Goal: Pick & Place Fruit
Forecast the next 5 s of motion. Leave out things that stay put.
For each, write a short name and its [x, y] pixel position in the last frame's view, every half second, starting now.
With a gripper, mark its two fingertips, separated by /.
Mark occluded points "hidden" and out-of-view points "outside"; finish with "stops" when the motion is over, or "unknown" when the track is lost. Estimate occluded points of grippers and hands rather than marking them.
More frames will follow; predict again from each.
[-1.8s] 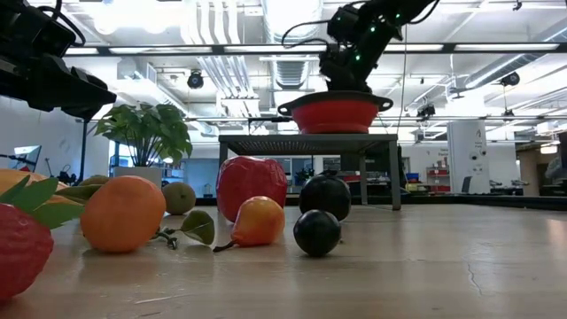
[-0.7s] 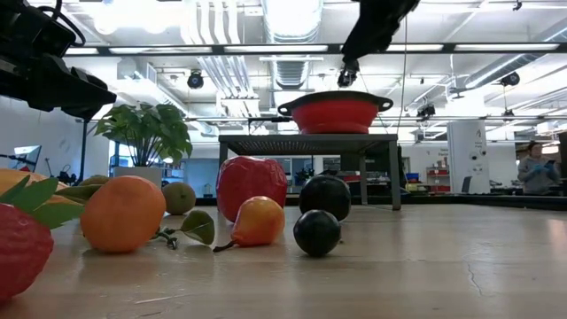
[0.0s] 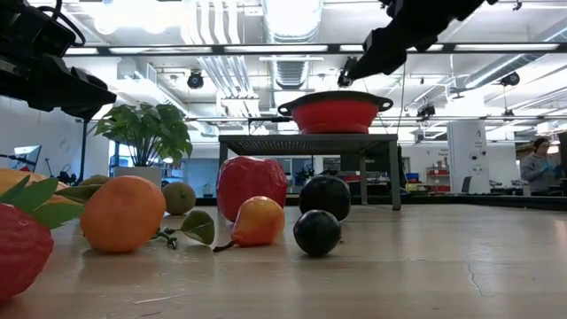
large dark plum: [325, 198] [325, 198] [325, 198] [329, 198] [337, 198] [343, 189] [349, 181] [350, 162] [345, 125] [340, 87] hidden
robot's right gripper: [367, 59]/[351, 78] [361, 81]/[342, 102] [330, 153]/[318, 159] [320, 199]/[314, 192] [320, 216]/[317, 203] [322, 217]/[319, 205] [322, 215]/[320, 207] [336, 126]/[328, 128] [320, 12]/[326, 18] [325, 54]/[334, 61] [321, 105]/[331, 107]

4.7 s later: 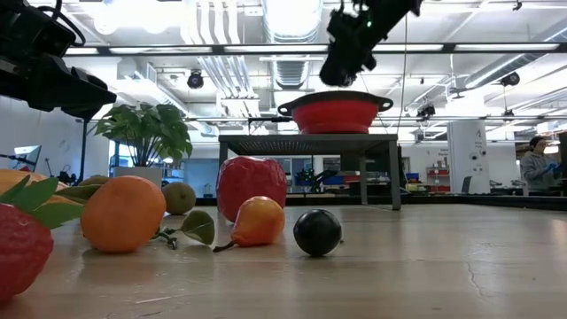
small dark round fruit: [317, 233] [317, 233] [317, 233] [317, 233] [317, 233] [317, 233] [317, 233] [317, 233] [323, 234] [337, 235] [371, 193]
robot's right gripper: [320, 76]/[330, 82] [320, 115]/[331, 118] [321, 111]/[335, 112] [318, 73]/[326, 80] [335, 61]/[328, 75] [370, 43]/[346, 64] [396, 40]/[351, 69] [368, 153]/[323, 160] [335, 274]/[295, 252] [343, 256]/[321, 247] [376, 216]/[352, 210]

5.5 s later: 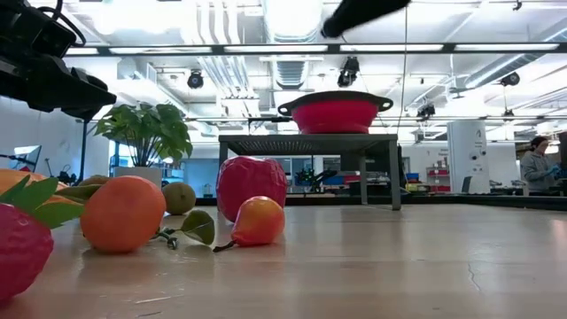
robot's left gripper: [110, 111]/[108, 111] [110, 111]/[108, 111] [110, 111]/[108, 111] [110, 111]/[108, 111] [110, 111]/[108, 111] [110, 111]/[108, 111] [110, 111]/[108, 111] [110, 111]/[108, 111] [117, 105]/[115, 105] [127, 50]/[126, 48] [136, 58]/[128, 50]
robot's right gripper: [330, 35]/[325, 37] [329, 33]/[330, 35] [316, 87]/[319, 90] [313, 114]/[316, 116] [315, 106]/[321, 110] [333, 62]/[339, 68] [383, 59]/[382, 63] [437, 64]/[437, 64] [458, 48]/[458, 48] stops

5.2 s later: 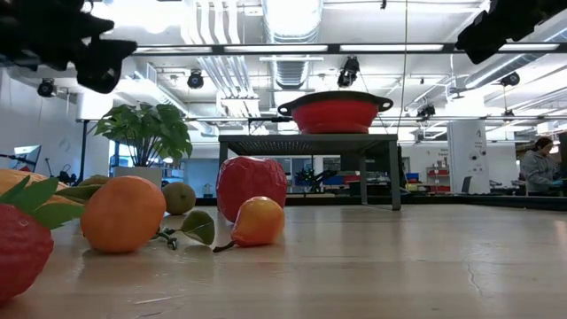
small red strawberry: hidden hidden hidden hidden hidden hidden [120, 171] [198, 109] [305, 40] [306, 60] [313, 89]
orange with leaves: [123, 214] [123, 214] [123, 214] [121, 214] [115, 213] [124, 213] [134, 214] stops
robot's left gripper: [137, 60]/[116, 43] [168, 84]/[144, 73] [174, 98]/[138, 89] [144, 171]/[97, 176] [138, 204]/[93, 216] [120, 209]/[110, 212] [148, 168]/[147, 168] [225, 101]/[224, 101] [316, 20]/[316, 20] [316, 44]/[317, 44] [320, 81]/[321, 81]

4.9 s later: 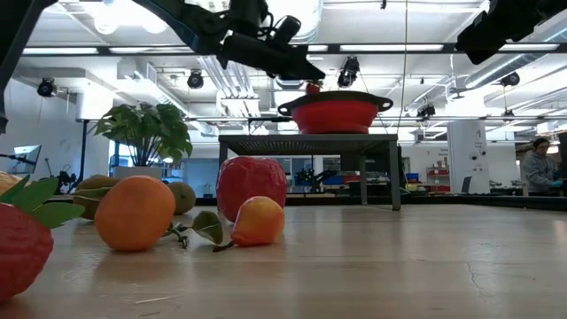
robot's left gripper: [321, 75]/[321, 75] [319, 87]/[322, 87] [299, 53]/[302, 51] [265, 32]/[264, 30] [202, 51]/[194, 48] [169, 58]/[156, 51] [170, 38]/[125, 3] [120, 67]/[29, 25] [152, 140]/[98, 148] [173, 182]/[131, 203] [164, 192]/[127, 209]

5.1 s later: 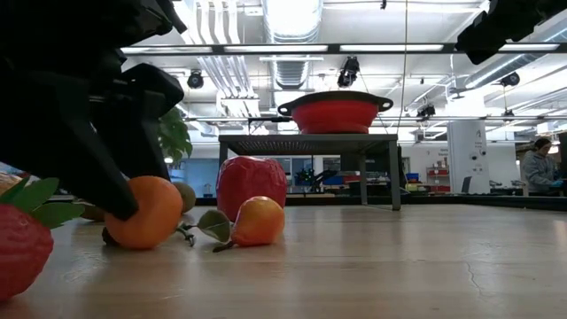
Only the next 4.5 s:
orange with leaves: [144, 213] [145, 201] [264, 19] [285, 38] [306, 57] [323, 72] hidden hidden hidden hidden
robot's left gripper: [163, 193]/[132, 207] [161, 180]/[141, 187] [264, 7]/[262, 10] outside [311, 39]/[315, 38] [320, 75]/[324, 75] [322, 93]/[326, 94] [316, 88]/[323, 91] [315, 56]/[319, 56] [292, 43]/[287, 38]

